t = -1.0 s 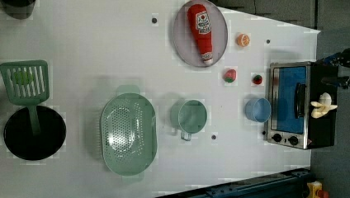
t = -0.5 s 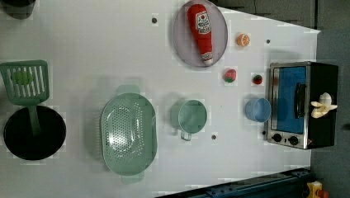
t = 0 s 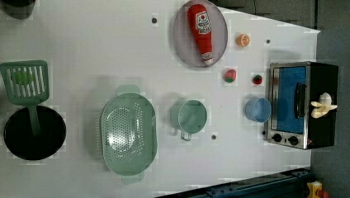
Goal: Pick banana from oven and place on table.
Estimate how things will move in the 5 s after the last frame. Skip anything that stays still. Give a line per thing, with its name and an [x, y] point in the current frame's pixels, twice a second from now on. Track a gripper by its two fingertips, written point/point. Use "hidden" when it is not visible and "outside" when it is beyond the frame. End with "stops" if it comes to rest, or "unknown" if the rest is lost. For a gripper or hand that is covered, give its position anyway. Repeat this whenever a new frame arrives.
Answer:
black robot gripper: outside [336, 100]/[348, 119] [337, 103]/[348, 123] [331, 104]/[342, 119] [324, 105]/[330, 112] [323, 102]/[329, 108] outside outside [287, 86]/[292, 94] [264, 98]/[268, 105] [246, 98]/[253, 110]

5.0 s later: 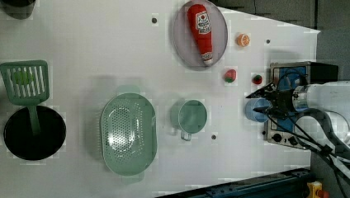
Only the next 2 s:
black robot gripper: [245, 97]/[253, 110] [260, 86]/[271, 106] [302, 81]/[318, 103] outside outside

